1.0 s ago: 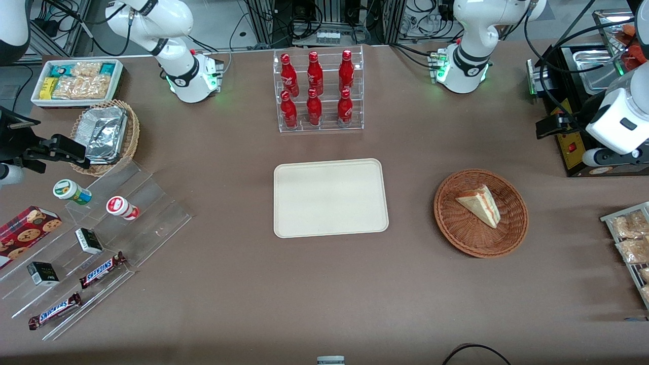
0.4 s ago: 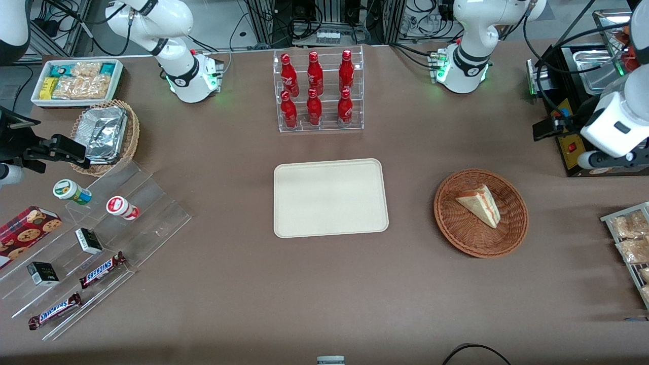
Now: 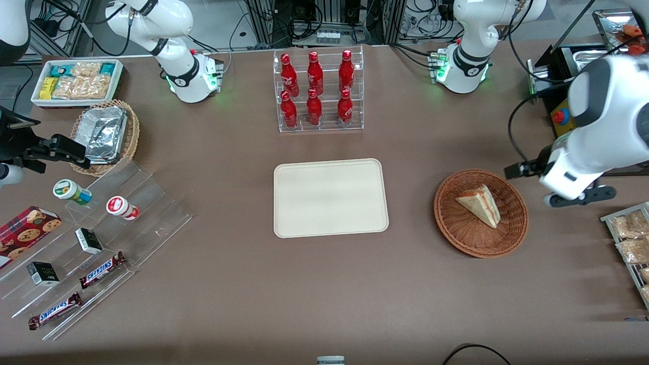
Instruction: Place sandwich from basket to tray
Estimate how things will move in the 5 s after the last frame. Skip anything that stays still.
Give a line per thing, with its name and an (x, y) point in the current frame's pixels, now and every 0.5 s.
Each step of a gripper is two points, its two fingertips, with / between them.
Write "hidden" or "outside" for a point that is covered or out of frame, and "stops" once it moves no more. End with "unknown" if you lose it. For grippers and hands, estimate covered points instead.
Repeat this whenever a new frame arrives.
triangular sandwich: (481, 205) (481, 205) (481, 205) (481, 205) (481, 205) (481, 205) (481, 205) (476, 199) (469, 190) (425, 187) (368, 189)
gripper: (510, 175)/(545, 168) (493, 193)/(519, 177) (480, 196)/(500, 176) (478, 197)/(496, 178) (476, 202)/(493, 182) (474, 205)/(490, 186) (474, 204)/(484, 193) (481, 198)/(485, 193) (481, 180)/(485, 177) (417, 167)/(422, 165) (359, 165)/(364, 165)

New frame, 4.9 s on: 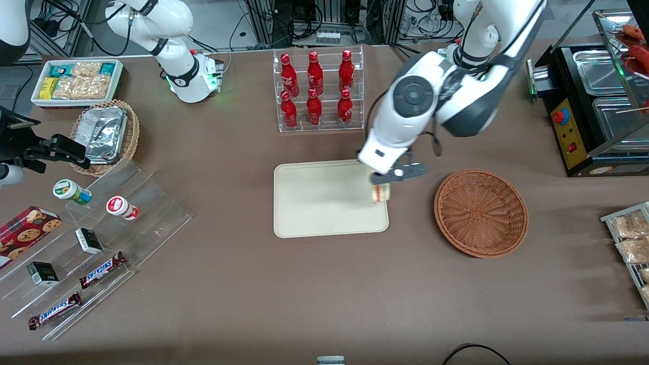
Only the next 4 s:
triangular sandwich: (379, 187) (342, 195) (332, 199) stops
gripper: (374, 164)/(379, 163) (339, 175)/(343, 175) (329, 183)/(334, 183) (327, 183)/(332, 183) (325, 186)/(338, 185) (326, 191)/(354, 184) (361, 188)/(390, 173) (412, 182)/(444, 164) (475, 178)/(512, 164)

